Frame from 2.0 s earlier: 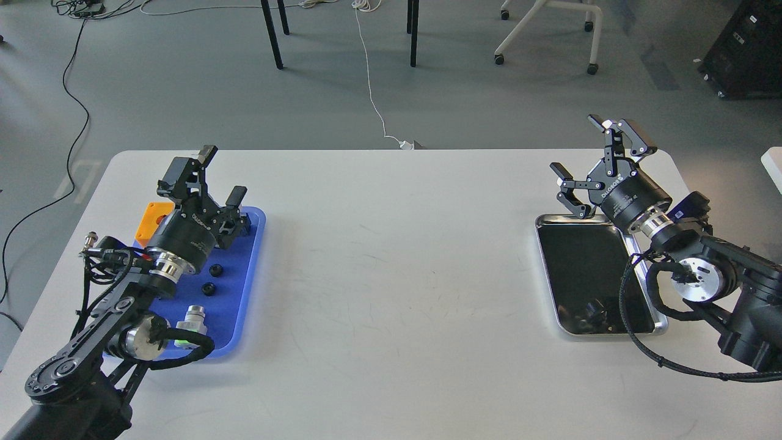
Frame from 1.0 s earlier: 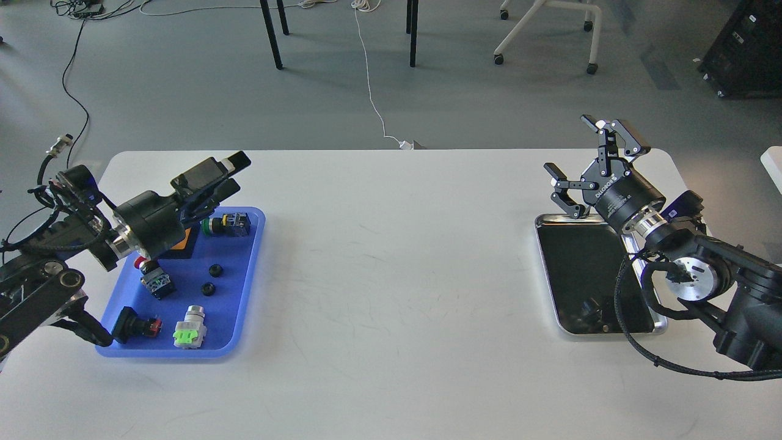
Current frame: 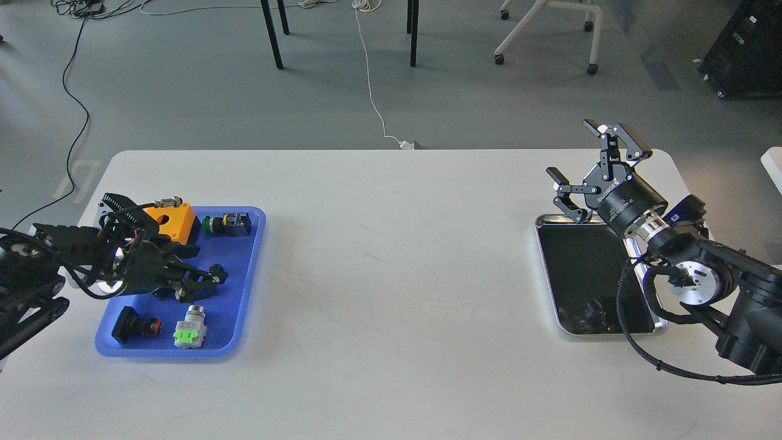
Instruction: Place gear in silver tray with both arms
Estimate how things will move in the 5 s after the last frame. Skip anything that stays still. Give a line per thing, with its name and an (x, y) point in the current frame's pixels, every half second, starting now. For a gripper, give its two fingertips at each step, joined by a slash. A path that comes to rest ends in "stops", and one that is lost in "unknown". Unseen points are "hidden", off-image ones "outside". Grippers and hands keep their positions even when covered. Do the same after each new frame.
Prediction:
small black gear: (216, 270) (218, 271) (220, 272) (221, 273) (261, 228) (331, 246) (403, 275) (417, 285) (414, 285) (420, 290) (419, 291)
robot's left gripper: (226, 276)/(200, 254) (224, 275)/(203, 259) (229, 276)/(211, 262) (222, 275)/(218, 271) (262, 228)/(258, 223) (387, 234)/(384, 227) (440, 283)/(439, 275) (413, 282)/(411, 275) (415, 288)/(412, 279) (425, 295)/(422, 284) (427, 308)/(418, 272)
robot's right gripper: (584, 123)/(550, 166) (585, 123)/(551, 166) (586, 127)/(552, 170) (585, 129)/(551, 172) (586, 128)/(552, 172) (589, 127)/(554, 170) (602, 132)/(568, 175) (606, 142)/(572, 184) stops

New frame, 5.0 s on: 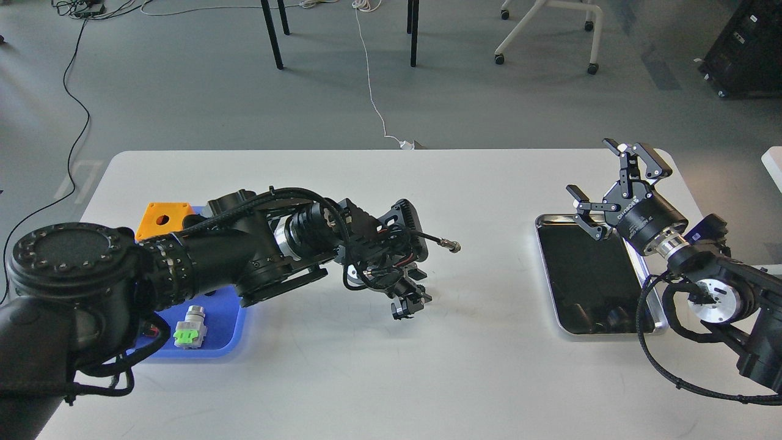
robot's left gripper: (428, 309)/(418, 270) (502, 237)/(468, 215) (333, 147)/(332, 182) (200, 121)/(229, 161) stops
robot's right gripper: (605, 142)/(571, 184) (606, 140)/(572, 182) (588, 139)/(557, 183) (480, 157)/(489, 193) (406, 255)/(438, 238) (405, 302)/(425, 268) (410, 304)/(425, 273) (414, 303)/(426, 278) (416, 300)/(426, 280) (416, 299)/(422, 287) (418, 295)/(421, 290)

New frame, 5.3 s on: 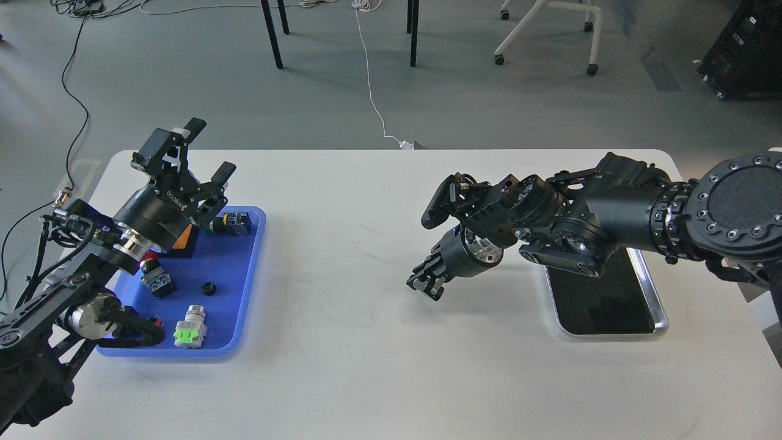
small black gear: (415, 280) (490, 237) (573, 240) (589, 253) (582, 252) stops
robot's left gripper: (198, 123)/(229, 163) (201, 124)/(232, 164) (209, 119)/(241, 160) (211, 119)/(242, 160) (209, 119)/(240, 159) (209, 120)/(240, 160) (234, 140)/(241, 174) (269, 274)/(241, 244) (239, 287)/(221, 264) (226, 288)/(212, 272) (216, 291)/(201, 275)
robot's right gripper: (415, 285)/(418, 280) (488, 228)/(491, 224) (588, 243)/(593, 239) (585, 255)/(594, 248) (571, 255)/(602, 234) (542, 141)/(567, 159) (559, 107)/(533, 150) (564, 116)/(531, 158) stops

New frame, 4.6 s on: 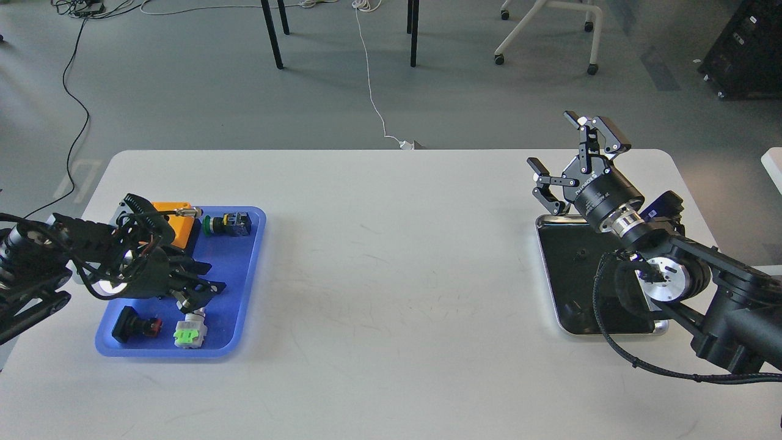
small black gear: hidden (209, 288) (209, 288) (207, 286) (208, 281) (250, 253) (359, 253) (415, 292) (441, 309) hidden hidden
robot's left gripper: (222, 288)/(208, 271) (215, 293)/(200, 276) (209, 293)/(199, 282) (207, 291)/(201, 285) (207, 285)/(203, 281) (244, 247)/(241, 242) (372, 257)/(369, 251) (429, 299)/(427, 292) (441, 316)/(439, 307) (446, 332)/(440, 307) (427, 310)/(413, 265)
robot's right gripper: (565, 114)/(532, 157) (565, 114)/(531, 157) (565, 115)/(532, 157) (565, 115)/(531, 157) (565, 115)/(531, 157) (565, 114)/(531, 157) (566, 68)/(531, 115) (539, 61)/(508, 110) (535, 63)/(505, 112) (536, 66)/(506, 115) (540, 68)/(511, 117)

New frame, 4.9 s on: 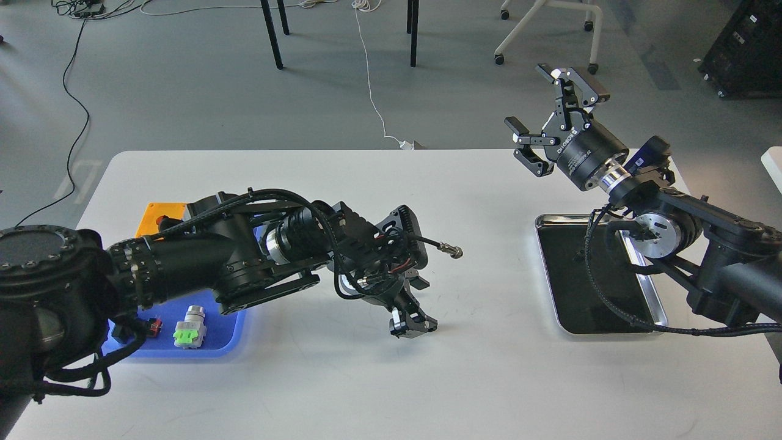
small black gear: hidden (422, 326) (422, 326) (422, 326) (422, 326) (422, 326) (422, 326) (422, 326) (422, 322) (409, 261) (521, 225)
robot's left gripper: (434, 327)/(423, 285) (409, 208)/(379, 200) (278, 103)/(285, 141) (186, 107)/(217, 148) (187, 107)/(219, 149) (194, 108)/(226, 150) (199, 110)/(231, 152) stops
robot's right gripper: (538, 68)/(509, 116) (551, 73)/(522, 122) (502, 121)/(499, 164) (429, 210)/(461, 203) (402, 319)/(420, 279) (415, 343)/(422, 299) (417, 344)/(422, 310) (420, 343)/(423, 320) (421, 333)/(422, 327) (397, 269)/(399, 264) (530, 214)/(534, 209)

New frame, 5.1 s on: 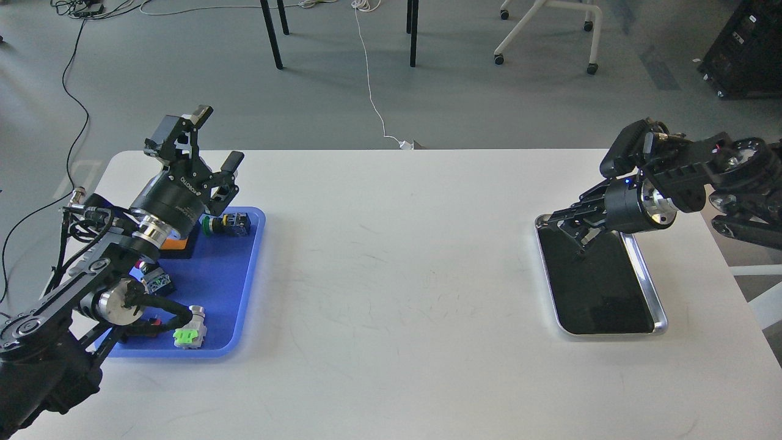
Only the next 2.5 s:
small black gear: (555, 220) (605, 283) (603, 289) (602, 291) hidden hidden
robot's left gripper: (205, 110)/(237, 152) (205, 108)/(237, 150) (205, 109)/(237, 150) (208, 109)/(240, 151) (221, 118)/(254, 158) unknown
robot's right gripper: (554, 228)/(557, 222) (601, 287)/(606, 280) (597, 297)/(620, 264) (530, 185)/(563, 176) (522, 92)/(511, 137) unknown

